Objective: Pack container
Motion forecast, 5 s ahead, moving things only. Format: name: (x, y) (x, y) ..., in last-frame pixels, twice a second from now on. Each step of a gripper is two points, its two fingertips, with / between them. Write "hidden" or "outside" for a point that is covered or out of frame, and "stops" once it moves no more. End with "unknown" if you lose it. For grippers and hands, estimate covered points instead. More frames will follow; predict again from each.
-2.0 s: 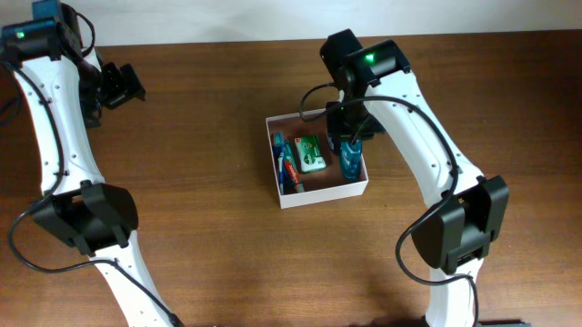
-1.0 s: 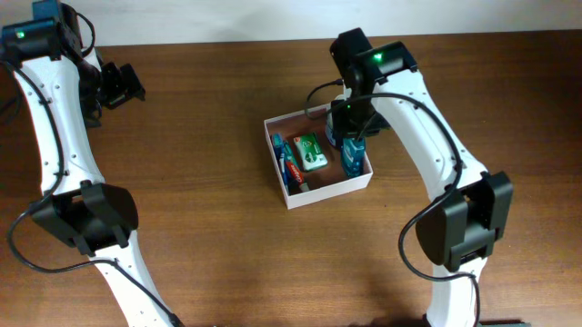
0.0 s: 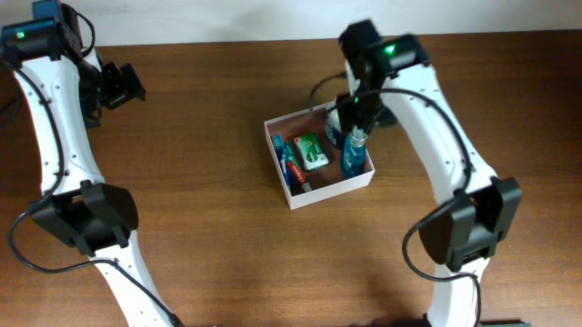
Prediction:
white cardboard box: (319, 156) (319, 156) (319, 156) (319, 156) (319, 156) (316, 155) (310, 153) (305, 152) stops
blue mouthwash bottle: (354, 153) (354, 153) (354, 153) (354, 153) (353, 154) (351, 154) (344, 157) (338, 159) stops
green soap packet: (311, 152) (311, 152) (311, 152) (311, 152) (311, 152) (309, 151) (304, 150) (300, 149) stops
toothpaste tube: (296, 166) (296, 166) (296, 166) (296, 166) (295, 166) (292, 166) (286, 163) (280, 161) stops
blue toothbrush: (284, 163) (284, 163) (284, 163) (284, 163) (283, 163) (281, 162) (275, 159) (270, 157) stops
robot's right gripper: (347, 123)/(372, 120) (422, 85)/(423, 85) (392, 133)/(392, 133) (379, 142)/(379, 142) (368, 144)/(369, 144) (366, 156)/(366, 156) (355, 151)/(355, 151) (349, 148)/(349, 148) (371, 131)/(383, 138) (424, 128)/(460, 141) (445, 177)/(500, 190)

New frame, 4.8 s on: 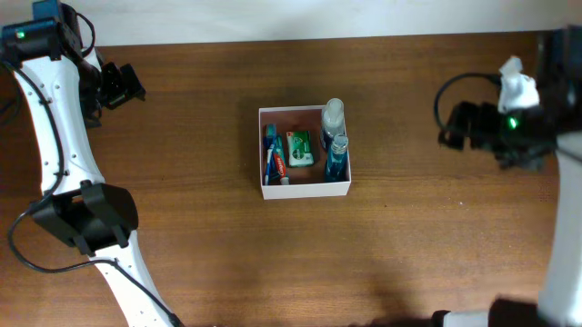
robot's right gripper: (439, 141)/(490, 155) (453, 213)/(514, 222) (462, 224)/(526, 233) (452, 216)/(514, 216) (420, 203)/(474, 194) (401, 202)/(450, 188) (399, 203)/(447, 189) (396, 206)/(442, 193) stops

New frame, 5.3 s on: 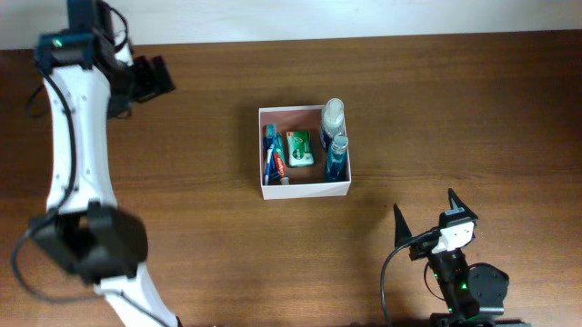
robot's left gripper: (133, 104)/(175, 86) (174, 131)/(223, 138) (180, 172)/(228, 184) (178, 189)/(226, 203) (171, 197)/(220, 209) (169, 201)/(218, 212) (165, 205)/(214, 214) stops

